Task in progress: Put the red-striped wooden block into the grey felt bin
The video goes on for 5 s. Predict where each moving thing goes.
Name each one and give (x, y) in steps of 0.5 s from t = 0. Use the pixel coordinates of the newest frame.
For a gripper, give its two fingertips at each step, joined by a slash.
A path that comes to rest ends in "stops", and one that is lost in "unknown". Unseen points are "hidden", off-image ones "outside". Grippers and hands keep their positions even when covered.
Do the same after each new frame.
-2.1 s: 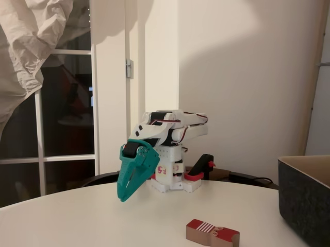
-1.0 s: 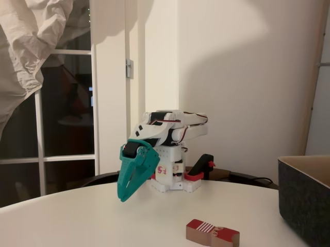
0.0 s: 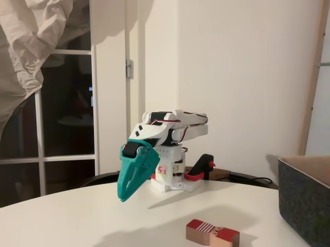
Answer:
gripper: (100, 173)/(100, 173) (100, 173)/(100, 173) (100, 173)/(99, 172) (100, 127)/(100, 126) (140, 61)/(140, 61) (162, 48)/(155, 43) (177, 132)/(164, 114) (199, 181)/(194, 179) (238, 204)/(252, 211) (252, 229)/(268, 240) outside

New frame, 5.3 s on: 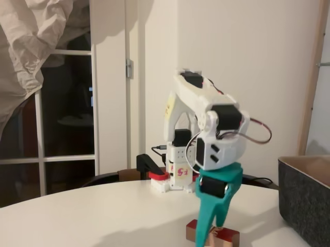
red-striped wooden block: (212, 234) (212, 234) (213, 235) (212, 236) (204, 231) (195, 214) (181, 167) (246, 110) hidden hidden hidden
gripper: outside outside outside outside outside (225, 220)/(219, 217) (206, 129)/(195, 118) (291, 42)/(282, 26) outside outside outside

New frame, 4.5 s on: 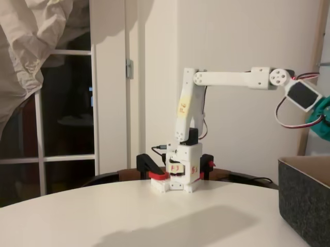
gripper: outside outside (277, 52)/(272, 42) (146, 111)/(142, 107) (111, 153)/(111, 153) (106, 167)/(106, 167) (106, 173)/(106, 173) stops

